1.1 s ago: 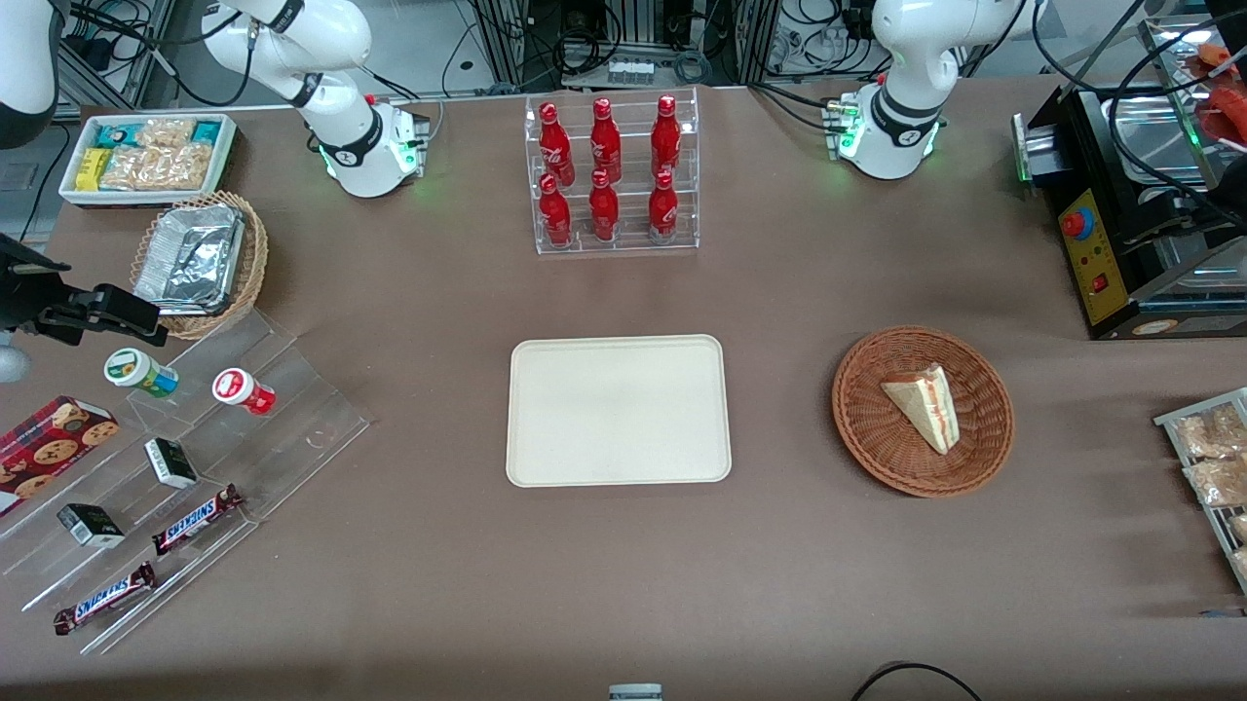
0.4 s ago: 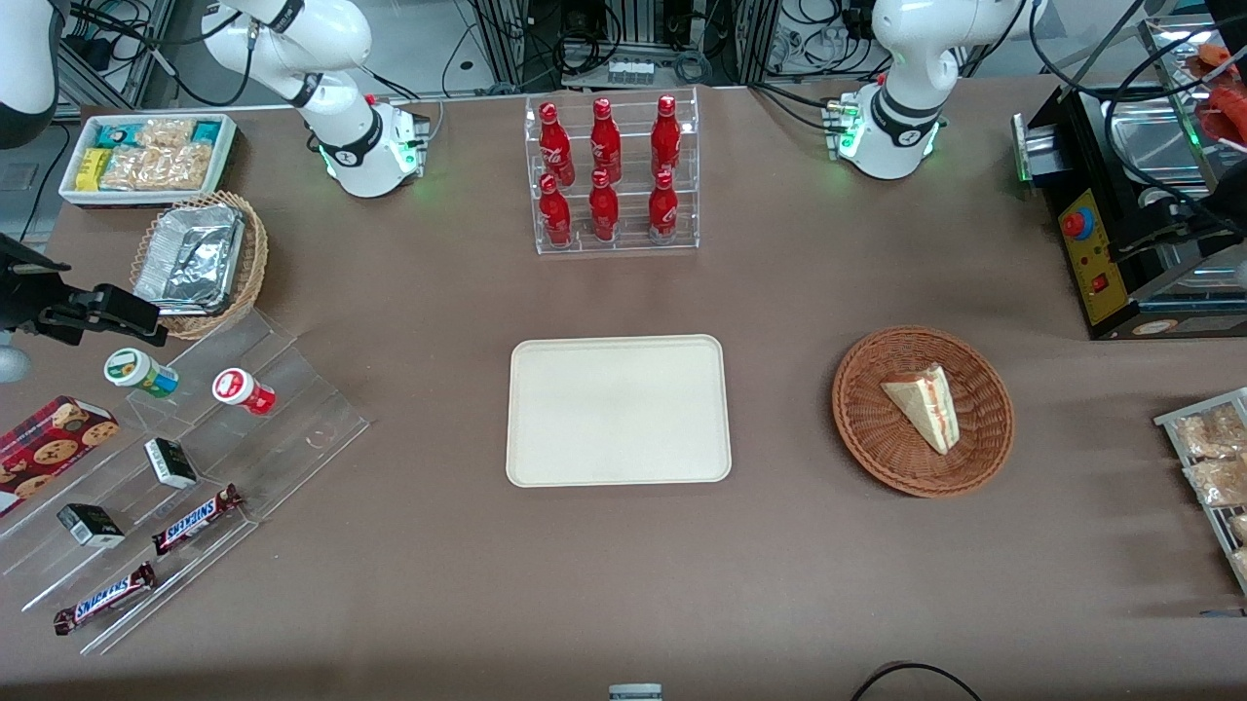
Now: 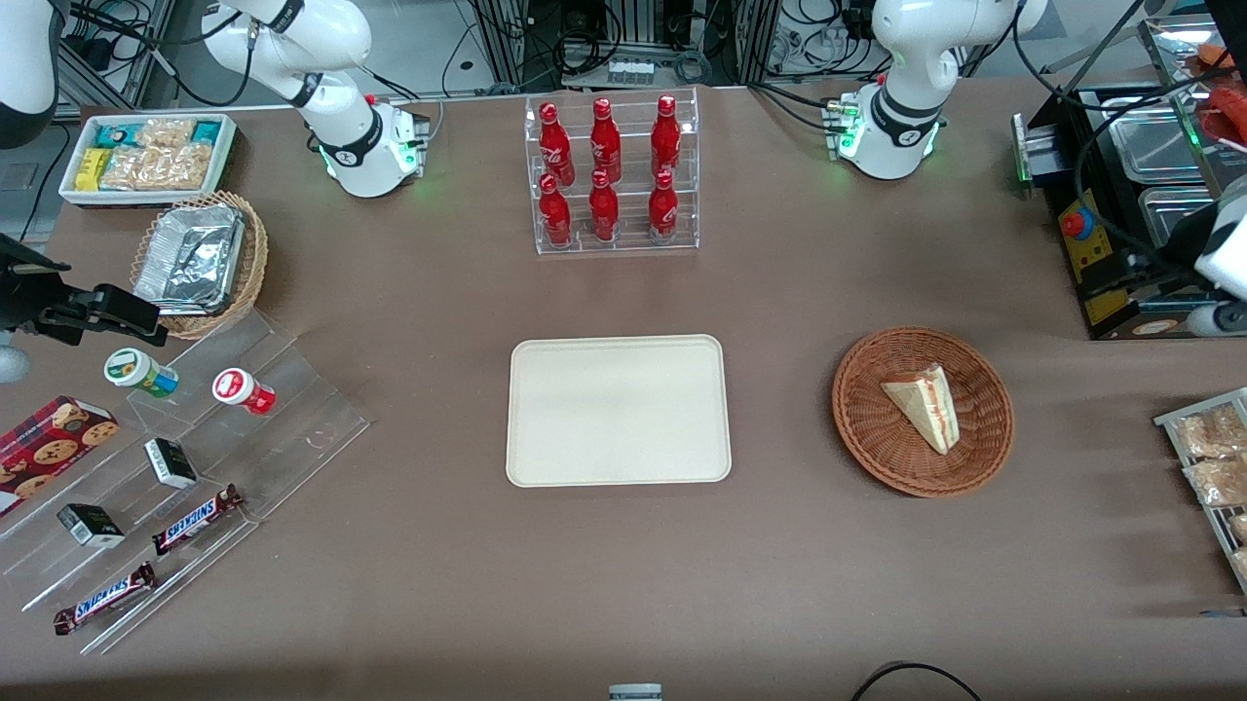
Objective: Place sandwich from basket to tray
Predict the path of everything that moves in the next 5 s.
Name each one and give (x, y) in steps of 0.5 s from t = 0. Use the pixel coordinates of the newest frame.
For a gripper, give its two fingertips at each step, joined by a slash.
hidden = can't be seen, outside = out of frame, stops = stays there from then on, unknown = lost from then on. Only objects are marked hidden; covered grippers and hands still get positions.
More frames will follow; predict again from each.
triangular sandwich: (926, 405) (926, 405) (926, 405) (926, 405) (926, 405) (926, 405) (926, 405) (926, 404) (916, 400) (862, 385) (747, 381)
gripper: (1081, 296)/(1155, 288) (1027, 342)/(1089, 318) (988, 377)/(1044, 351) (951, 396)/(999, 369) (939, 404)/(986, 378) (923, 406)/(967, 378) (910, 409)/(952, 382) (915, 403)/(937, 389) (921, 383)/(934, 376) (854, 354)/(863, 352) (740, 351)/(749, 351)

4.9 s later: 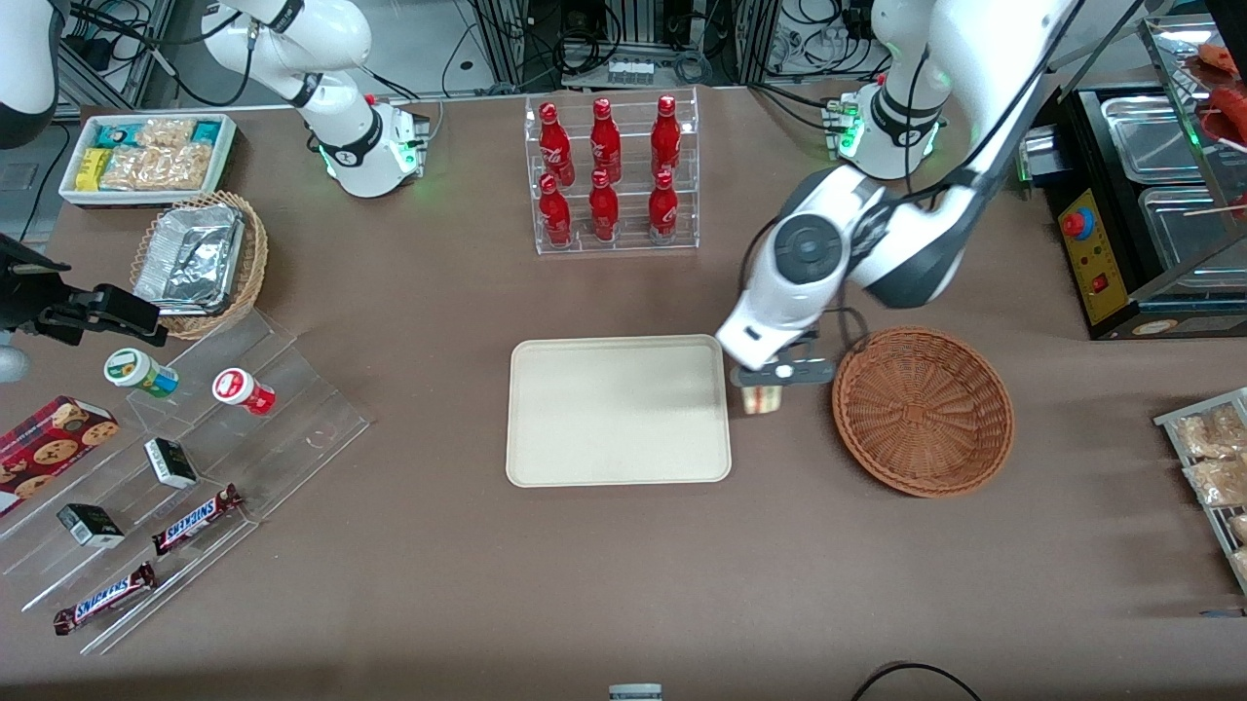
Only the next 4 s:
triangular sandwich: (760, 380) (698, 391) (677, 402) (668, 405) (666, 405) hidden (666, 405) stops
gripper: (757, 349)/(766, 349) (690, 367)/(699, 367) (679, 385)/(688, 385) (667, 389)/(676, 389) (657, 391)/(683, 392) (654, 406)/(708, 408) (723, 426)/(784, 425) (793, 429)/(858, 421) (884, 379)/(957, 374)

